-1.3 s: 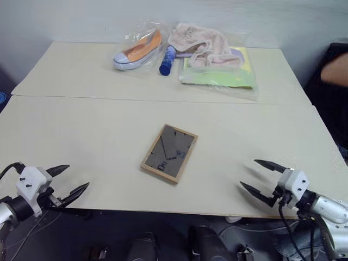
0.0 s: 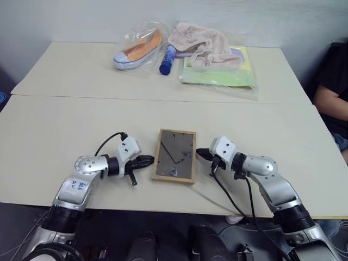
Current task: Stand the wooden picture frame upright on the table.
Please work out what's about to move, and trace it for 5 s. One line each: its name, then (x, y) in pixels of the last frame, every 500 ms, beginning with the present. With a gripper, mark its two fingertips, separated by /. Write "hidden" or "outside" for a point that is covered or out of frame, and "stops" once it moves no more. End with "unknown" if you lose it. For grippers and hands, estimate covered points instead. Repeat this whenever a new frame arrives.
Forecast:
wooden picture frame: (175, 156) (176, 157) (178, 157) (182, 152) (179, 143) (173, 134) (174, 137) (167, 145) (168, 148) (170, 147) (190, 111)
left gripper: (154, 158)/(154, 160) (137, 158)/(142, 163) (158, 169)/(163, 168) (165, 165)/(170, 163) (164, 156)/(169, 157) (157, 149)/(161, 153) (157, 152)/(162, 155) (149, 158)/(153, 157) (149, 160)/(153, 156) (151, 153)/(156, 149) (105, 121)/(118, 128)
right gripper: (196, 150)/(196, 151) (203, 152)/(203, 153) (199, 165)/(199, 166) (201, 164)/(201, 166) (200, 150)/(198, 162) (189, 127)/(180, 152) (182, 125)/(171, 153) (204, 124)/(198, 153) (199, 122)/(194, 149) (190, 127)/(191, 143) (196, 121)/(193, 128)

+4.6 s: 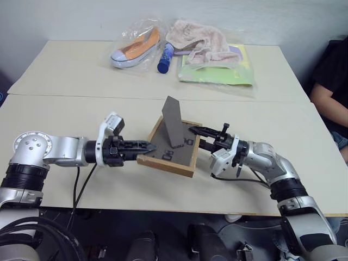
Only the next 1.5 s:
wooden picture frame: (171, 147) (195, 102) (188, 119) (185, 126)
left gripper: (151, 152)/(157, 147) (94, 114)/(109, 123) (115, 129)/(127, 148) (124, 135)/(135, 158)
right gripper: (189, 128)/(191, 141) (197, 120)/(193, 125) (192, 136)/(187, 142) (189, 142)/(184, 148)

